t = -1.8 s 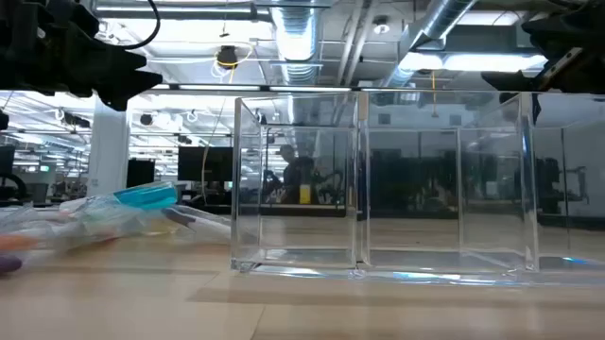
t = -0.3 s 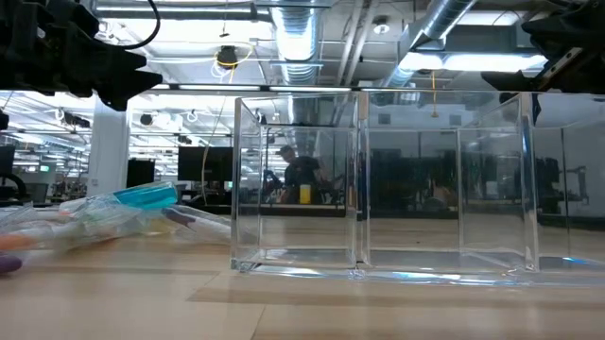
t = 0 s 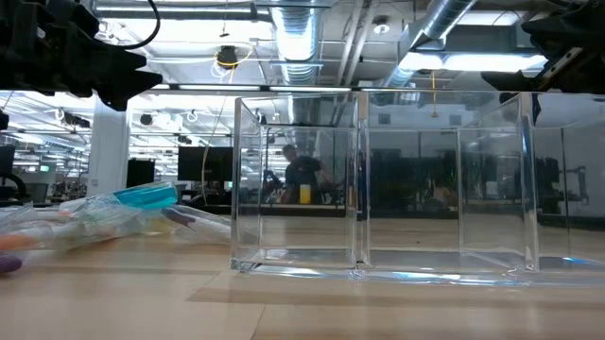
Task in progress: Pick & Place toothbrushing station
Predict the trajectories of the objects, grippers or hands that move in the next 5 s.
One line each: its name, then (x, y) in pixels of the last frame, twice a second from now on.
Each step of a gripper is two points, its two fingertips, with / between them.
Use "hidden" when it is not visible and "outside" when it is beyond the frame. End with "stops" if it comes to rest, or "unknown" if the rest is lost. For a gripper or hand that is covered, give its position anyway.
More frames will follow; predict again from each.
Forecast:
robot's left gripper: (162, 81)/(147, 65) (162, 81)/(147, 64) (162, 81)/(147, 65) (162, 80)/(147, 65) (157, 26)/outside outside outside outside outside outside (240, 35)/(241, 8)
robot's right gripper: (520, 32)/(484, 76) (520, 33)/(484, 76) (520, 33)/(484, 76) (516, 11)/(480, 56) outside outside outside outside outside outside outside

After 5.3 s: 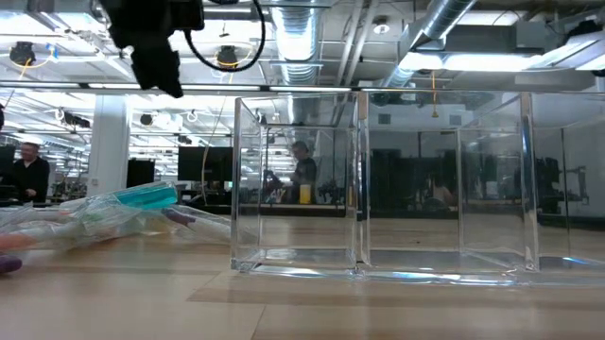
teal mouthwash bottle: (137, 198) (137, 198) (137, 198) (137, 198) (133, 199) (126, 181) (174, 85) (218, 8) hidden hidden hidden
wrapped orange toothbrush: (45, 232) (45, 232) (45, 232) (45, 232) (50, 233) (70, 233) (76, 233) stops
wrapped green toothbrush: (93, 218) (93, 218) (93, 218) (93, 218) (99, 218) (125, 219) (132, 217) stops
wrapped purple toothbrush: (202, 223) (202, 223) (202, 223) (202, 223) (203, 223) (211, 224) (221, 226) stops
purple and white toothbrush: (4, 263) (4, 263) (4, 263) (4, 263) (7, 262) (20, 257) stops
robot's left gripper: (178, 99)/(173, 80) (101, 165)/(86, 149) (102, 179)/(89, 164) (83, 202)/(63, 192) (81, 227)/(67, 223) (58, 216)/(54, 211) (143, 95)/(147, 81) outside outside outside outside

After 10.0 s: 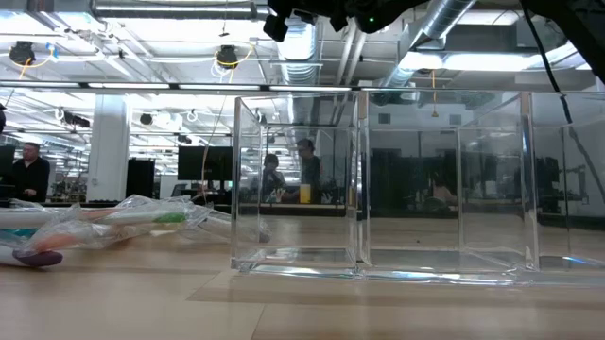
teal mouthwash bottle: hidden hidden hidden hidden hidden hidden (251, 23) (265, 59) (308, 28) (336, 4) (313, 11)
robot's left gripper: outside outside outside outside outside outside (241, 34)/(244, 31) (244, 48)/(248, 37) (240, 14)/outside outside outside

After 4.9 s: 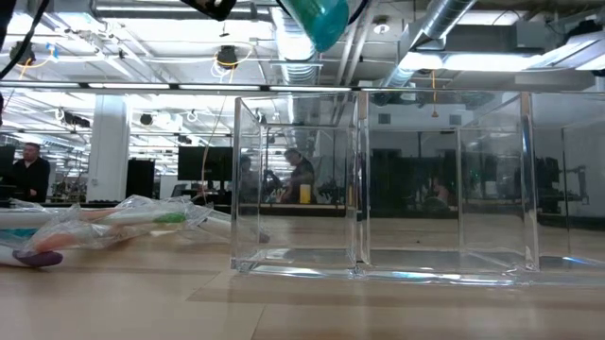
teal mouthwash bottle: (309, 11) (326, 8) (395, 18) (373, 52) (345, 83) (316, 115) (290, 145) (270, 164) (258, 175) (258, 181) (258, 181)
clear acrylic organizer: (440, 185) (440, 185) (440, 185) (440, 185) (404, 186) (359, 187) (317, 189) (288, 190) (272, 191) stops
wrapped orange toothbrush: (76, 233) (76, 233) (76, 233) (76, 233) (76, 233) (76, 233) (76, 233) (69, 233) (62, 233) stops
wrapped green toothbrush: (132, 217) (132, 217) (132, 217) (132, 217) (130, 217) (127, 217) (121, 217) (103, 218) (92, 219) stops
wrapped purple toothbrush: (221, 226) (221, 226) (221, 226) (221, 226) (219, 225) (216, 224) (213, 223) (200, 221) (193, 220) stops
robot's left gripper: outside outside outside (334, 29)/(353, 10) (331, 45)/(351, 29) (304, 79)/(324, 65) (276, 109)/(292, 100) (262, 130)/(276, 124) (252, 137)/(266, 132) (255, 141)/(296, 125) (303, 113)/(336, 95)

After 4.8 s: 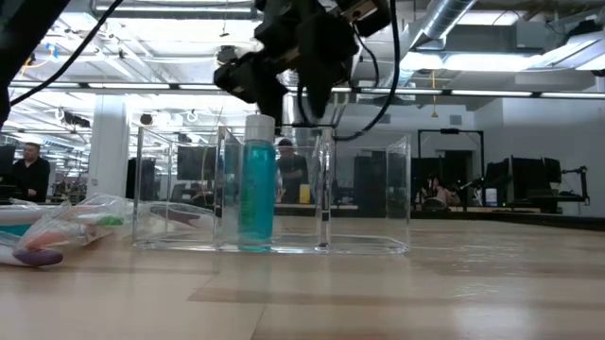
robot's left gripper: (280, 133)/(318, 115) (292, 49)/(316, 37) (174, 56)/(198, 46) (160, 99)/(182, 83) (161, 82)/(175, 74) (159, 93)/(171, 87) (140, 130)/(159, 124) (80, 160)/(122, 154) (52, 148)/(88, 141) outside (18, 153)/outside

